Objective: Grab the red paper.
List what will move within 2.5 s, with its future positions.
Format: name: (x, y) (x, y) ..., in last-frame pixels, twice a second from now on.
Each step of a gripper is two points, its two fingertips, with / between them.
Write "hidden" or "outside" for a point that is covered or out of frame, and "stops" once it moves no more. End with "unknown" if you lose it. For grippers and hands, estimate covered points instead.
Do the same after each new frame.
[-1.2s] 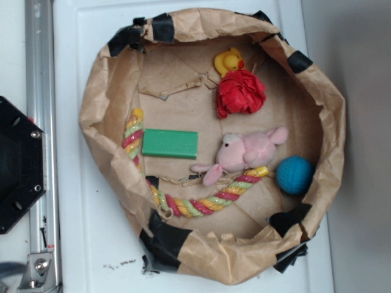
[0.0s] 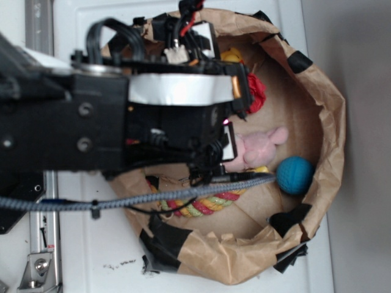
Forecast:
crumpled red paper: (241, 93) (241, 93) (241, 93) (239, 95) (233, 102) (226, 110)
pink plush bunny: (245, 152) (245, 152) (245, 152) (249, 151) (260, 144) (272, 136)
black robot gripper: (205, 40)/(229, 142) (197, 52)/(210, 150) (193, 56)/(195, 147) (223, 57)/(223, 135) (224, 71)/(221, 133) (225, 86)/(219, 132)

